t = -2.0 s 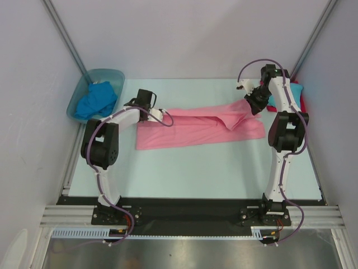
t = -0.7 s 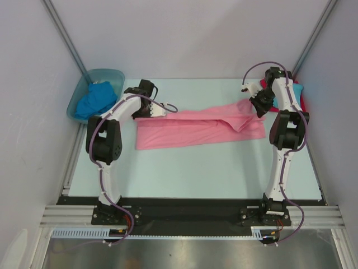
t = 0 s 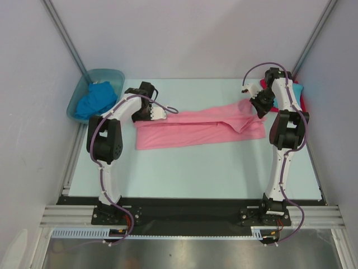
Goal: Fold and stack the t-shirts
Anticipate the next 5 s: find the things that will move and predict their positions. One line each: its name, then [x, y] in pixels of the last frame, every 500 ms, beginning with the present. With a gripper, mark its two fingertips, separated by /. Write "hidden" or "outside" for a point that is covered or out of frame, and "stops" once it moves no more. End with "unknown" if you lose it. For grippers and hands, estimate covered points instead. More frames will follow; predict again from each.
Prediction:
robot's left gripper: [134, 121]/[134, 121] [135, 122]/[135, 122] [135, 125]/[135, 125] [132, 123]/[132, 127] [135, 125]/[134, 128] [145, 129]/[145, 132] [146, 137]/[147, 140] [150, 136]/[150, 140] [151, 137]/[152, 141] [152, 139]/[152, 139] [151, 128]/[151, 128]

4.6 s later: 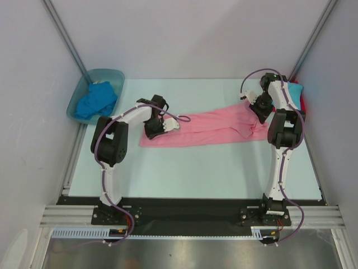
robot's left gripper: [152, 139]/[152, 139] [151, 125]/[152, 129] [149, 137]/[149, 142] [150, 136]/[151, 141] [152, 137]/[152, 139] [152, 137]/[152, 137] [152, 123]/[152, 123] [148, 122]/[148, 122] [146, 109]/[146, 109] [146, 96]/[146, 96] [145, 91]/[145, 91]
robot's right gripper: [262, 123]/[262, 123] [262, 123]/[262, 123] [262, 123]/[262, 123] [262, 123]/[262, 123] [262, 120]/[262, 120] [262, 120]/[262, 120] [262, 121]/[262, 121] [262, 121]/[262, 121] [264, 123]/[264, 123] [263, 120]/[263, 120] [263, 107]/[263, 107]

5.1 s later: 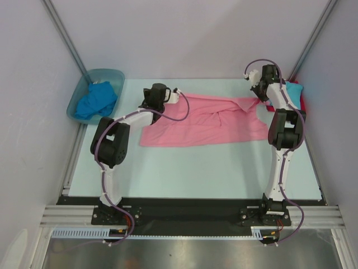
robot's left gripper: [145, 90]/[145, 90] [144, 89]/[144, 89] [139, 91]/[139, 91] [134, 89]/[134, 89] [134, 89]/[134, 89] [133, 94]/[133, 94] [133, 97]/[133, 97] [132, 82]/[132, 82] [132, 86]/[132, 86] [133, 95]/[133, 95] [134, 105]/[134, 105]
robot's right gripper: [264, 100]/[264, 100] [264, 90]/[264, 90] [262, 89]/[262, 89] [260, 86]/[260, 86] [260, 87]/[260, 87] [258, 94]/[258, 94] [259, 103]/[259, 103] [260, 100]/[260, 100] [261, 98]/[261, 98] [260, 107]/[260, 107] [260, 113]/[260, 113]

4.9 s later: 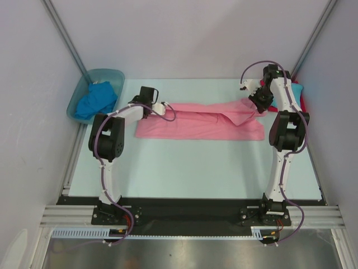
robot's left gripper: [134, 104]/[134, 104] [134, 110]/[134, 110] [134, 111]/[134, 111] [135, 112]/[135, 112] [135, 114]/[135, 114] [134, 114]/[134, 114] [134, 115]/[134, 115] [134, 114]/[134, 114] [134, 114]/[134, 119] [133, 103]/[134, 109] [143, 104]/[143, 109]
robot's right gripper: [261, 112]/[261, 112] [260, 118]/[260, 118] [261, 117]/[261, 117] [261, 119]/[261, 119] [261, 122]/[261, 122] [255, 125]/[255, 125] [255, 125]/[256, 124] [254, 130]/[261, 119] [255, 128]/[262, 117] [251, 119]/[260, 111] [247, 99]/[257, 92]

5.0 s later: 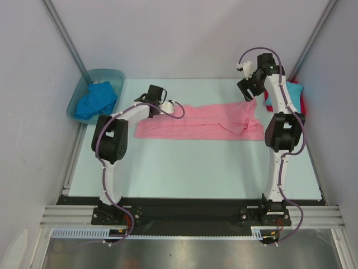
robot's left gripper: [142, 105]/[143, 110] [146, 104]/[146, 107] [151, 107]/[151, 107] [146, 116]/[146, 116] [147, 118]/[147, 118] [144, 118]/[144, 118] [140, 117]/[140, 117] [134, 111]/[140, 118] [124, 94]/[134, 104] [125, 98]/[134, 108] [127, 100]/[136, 110]
robot's right gripper: [247, 100]/[258, 92] [245, 100]/[245, 100] [247, 100]/[247, 100] [249, 100]/[249, 100] [255, 106]/[255, 106] [256, 105]/[256, 105] [252, 106]/[265, 100] [247, 97]/[260, 88] [242, 126]/[250, 119] [238, 128]/[243, 117] [236, 134]/[238, 122]

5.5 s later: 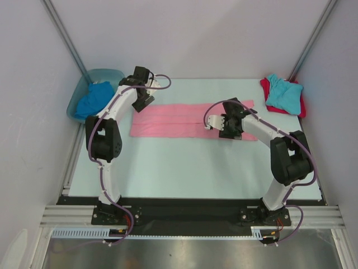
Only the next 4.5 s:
robot's right gripper: [235, 136]/[236, 125] [232, 134]/[233, 126] [232, 129]/[232, 129] [231, 117]/[231, 117] [233, 119]/[233, 119] [237, 121]/[238, 115] [228, 131]/[228, 127] [227, 137]/[227, 134] [229, 136]/[230, 133] [228, 130]/[228, 128]

